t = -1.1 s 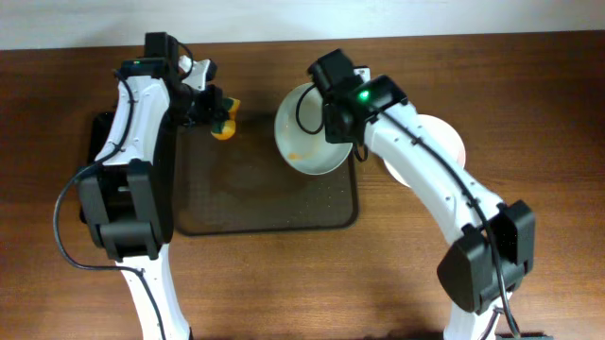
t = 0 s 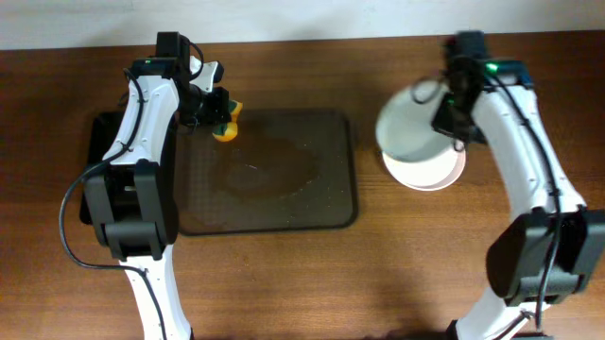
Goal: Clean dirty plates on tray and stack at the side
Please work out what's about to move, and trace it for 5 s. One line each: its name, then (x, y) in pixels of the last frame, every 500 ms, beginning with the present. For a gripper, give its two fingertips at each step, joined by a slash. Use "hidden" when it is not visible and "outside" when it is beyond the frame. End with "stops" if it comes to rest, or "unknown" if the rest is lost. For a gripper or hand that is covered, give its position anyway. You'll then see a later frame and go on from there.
white plate: (417, 121) (422, 146) (423, 151) stops
green and yellow sponge: (227, 121) (205, 117) (137, 157) (147, 173) stops
robot's left gripper: (229, 115)/(229, 115) (222, 120)/(222, 120) (135, 151)/(136, 151) (107, 123)/(154, 105) (129, 101)/(183, 89) (129, 101)/(183, 89) (129, 101)/(183, 89) (129, 101)/(183, 89) (129, 101)/(183, 89) (127, 67)/(184, 58) (103, 144)/(164, 132)
robot's right gripper: (458, 134)/(458, 135) (426, 153)/(454, 167) (372, 120)/(409, 128) (379, 116)/(419, 123) (456, 125)/(518, 132) (453, 138)/(512, 138) (428, 201)/(477, 194) (416, 208)/(462, 202) stops

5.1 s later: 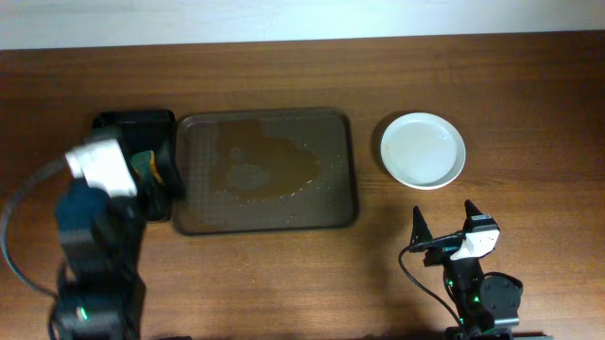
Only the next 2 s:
robot's left gripper: (111, 170)/(169, 159) (134, 214)/(187, 207) (139, 223)/(190, 216) stops

